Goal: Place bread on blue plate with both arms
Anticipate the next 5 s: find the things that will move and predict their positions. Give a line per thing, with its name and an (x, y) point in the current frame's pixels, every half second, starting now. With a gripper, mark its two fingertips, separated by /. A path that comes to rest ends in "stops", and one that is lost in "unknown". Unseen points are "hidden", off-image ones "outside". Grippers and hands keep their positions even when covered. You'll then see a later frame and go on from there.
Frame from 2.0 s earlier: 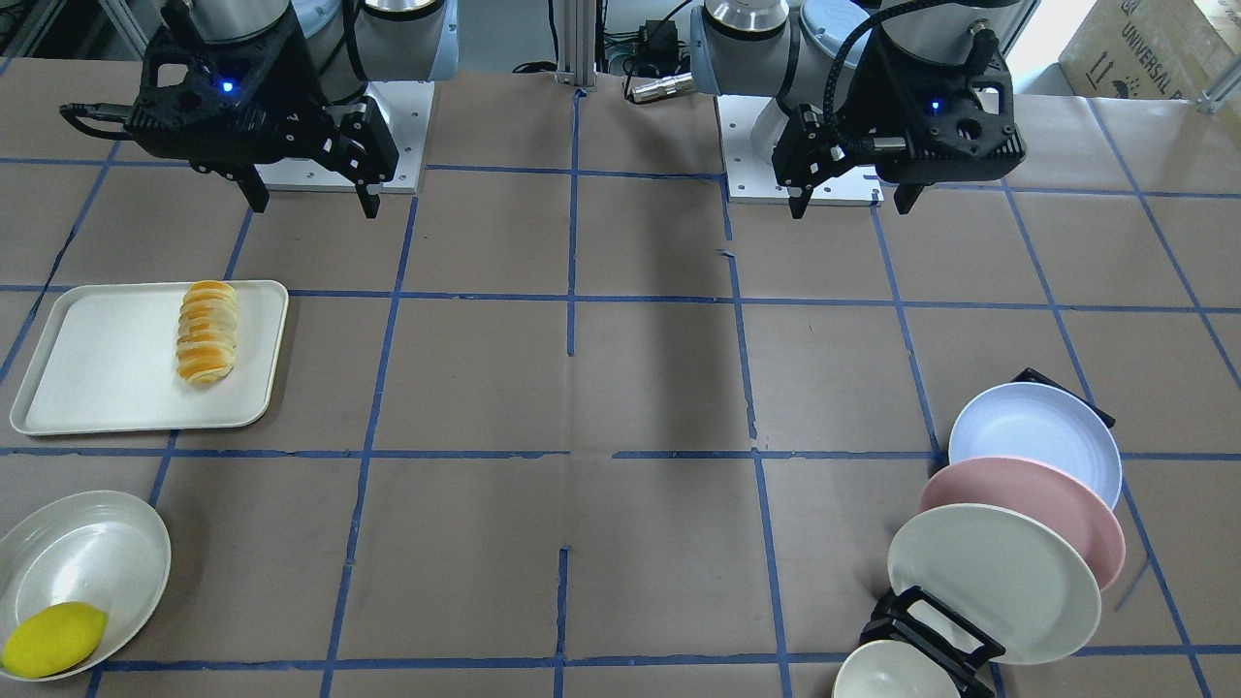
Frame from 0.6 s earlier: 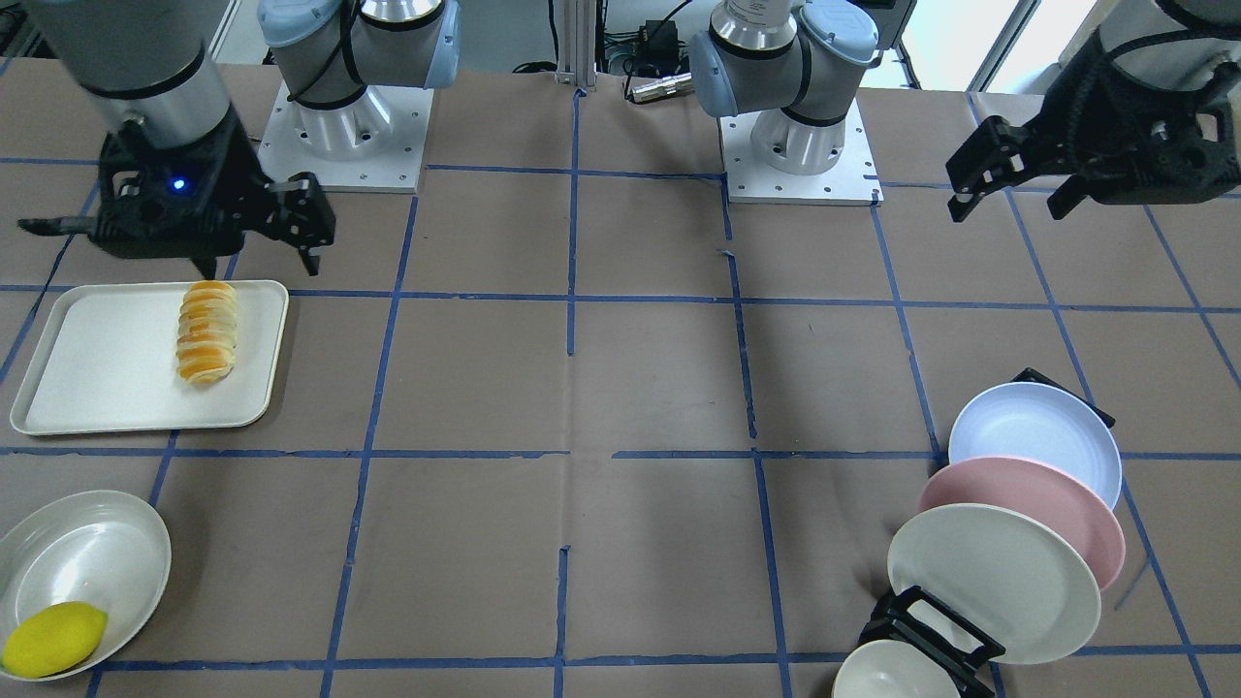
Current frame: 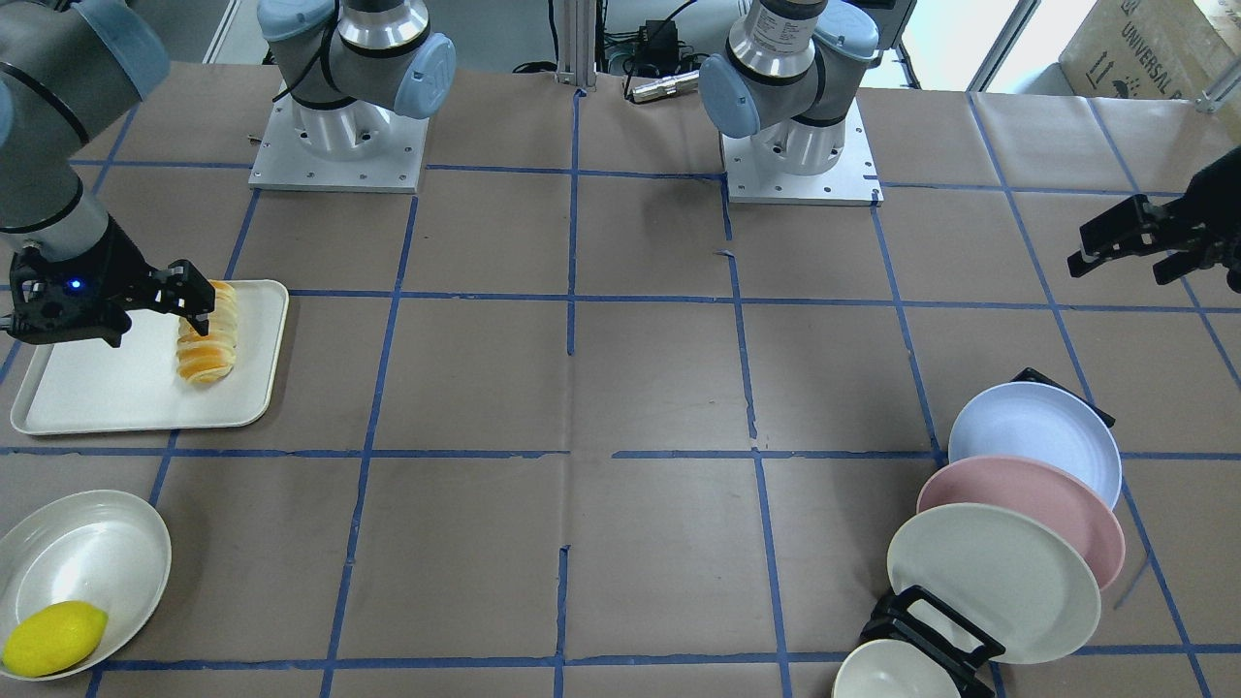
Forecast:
golden bread roll: (207, 330) (207, 330) (207, 330) (207, 330) (207, 330) (190, 323) (148, 253) (121, 165) (192, 167) (264, 169) (330, 174)
light blue plate: (1035, 448) (1035, 448) (1035, 448) (1035, 448) (1035, 448) (1035, 448) (1035, 446) (1035, 437) (1032, 399) (1030, 362) (1017, 331)
robot's left gripper: (1152, 276)/(1073, 269) (1185, 371)/(1118, 360) (1215, 437)/(1152, 424) (1178, 479)/(1123, 464) (1142, 484)/(1095, 470) (1117, 478)/(1092, 471) (1109, 475)/(1102, 473) (1116, 468)/(1114, 467) (1146, 426)/(1143, 425) (1178, 364)/(1175, 363) (1112, 343)/(1108, 342)
robot's right gripper: (202, 330)/(120, 339) (232, 332)/(159, 348) (237, 333)/(167, 352) (235, 325)/(167, 342) (232, 320)/(182, 332) (204, 324)/(195, 326) (157, 263)/(148, 264) (110, 146)/(100, 148) (162, 129)/(151, 131) (277, 141)/(266, 142) (335, 154)/(324, 154)

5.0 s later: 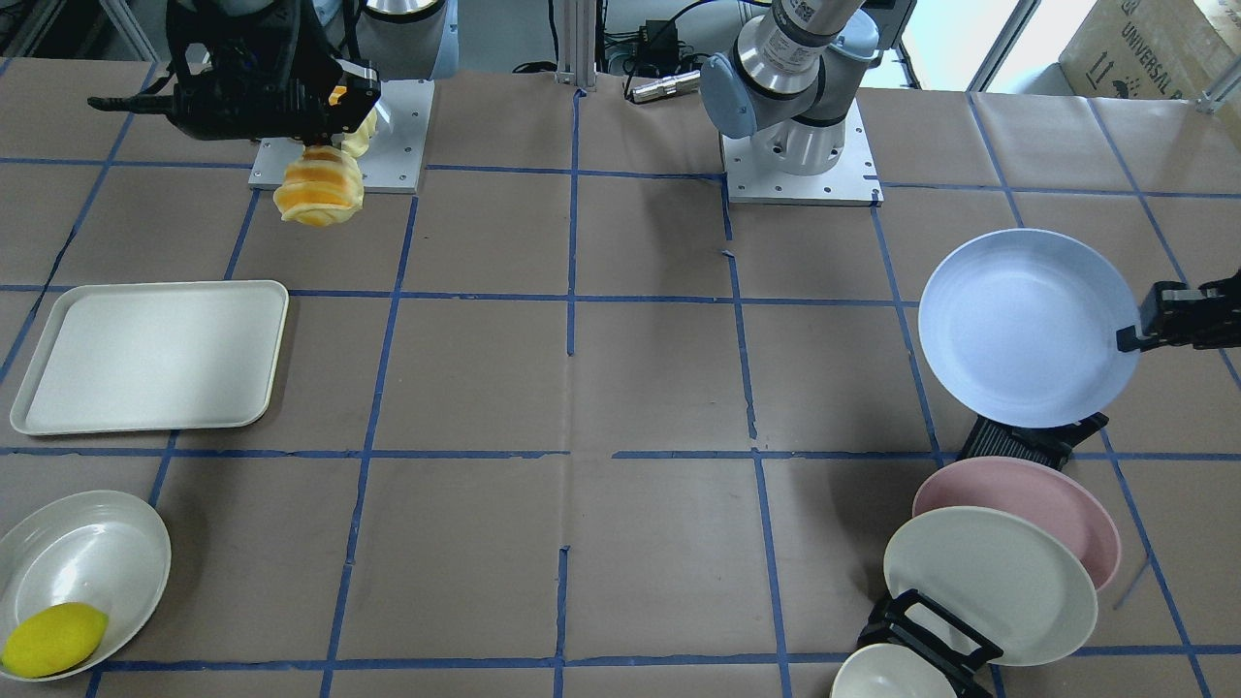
golden bread roll: (330, 171) (341, 209) (352, 246) (363, 284) (399, 334) (437, 385) (476, 436) (511, 462) (545, 480) (568, 487) (579, 485)
light blue plate: (1028, 328) (890, 367) (753, 407) (615, 447) (593, 457) (586, 463) (579, 470) stops
robot's left gripper: (1122, 344)/(1118, 343) (954, 374)/(951, 373) (780, 427)/(777, 426) (685, 476)/(682, 474) (653, 493)/(649, 492) (649, 486)/(643, 483) (698, 499)/(652, 482) (815, 453)/(738, 436) (902, 362)/(817, 351) (947, 260)/(856, 254) (910, 251)/(817, 246)
robot's right gripper: (335, 155)/(324, 155) (334, 157)/(323, 157) (353, 174)/(342, 175) (371, 244)/(360, 245) (451, 355)/(442, 356) (482, 393)/(472, 394) (492, 410)/(483, 411) (547, 462)/(539, 463) (558, 477)/(551, 478) (564, 476)/(556, 476) (590, 475)/(530, 481)

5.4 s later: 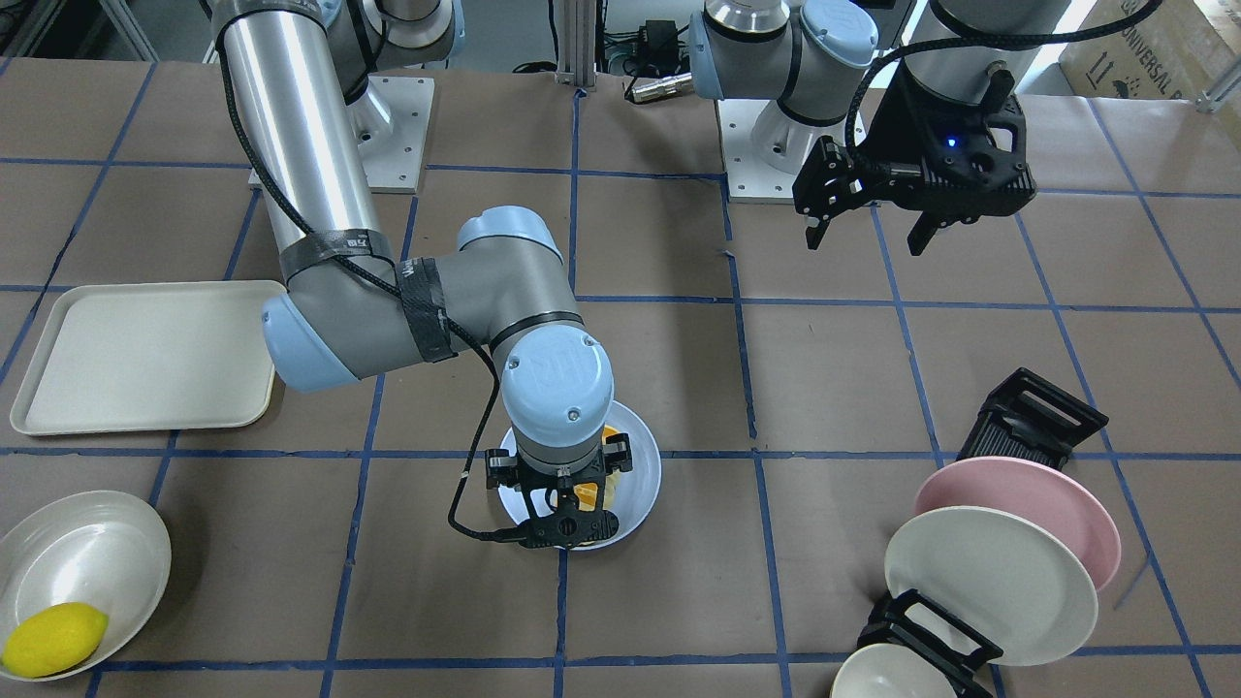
robot's right gripper: (596, 471)/(520, 480) (540, 464)/(450, 475) (393, 445)/(280, 442) (342, 353)/(224, 350) (380, 246)/(276, 248) (369, 197)/(269, 199) (347, 195)/(244, 194) (337, 203)/(229, 202) stops

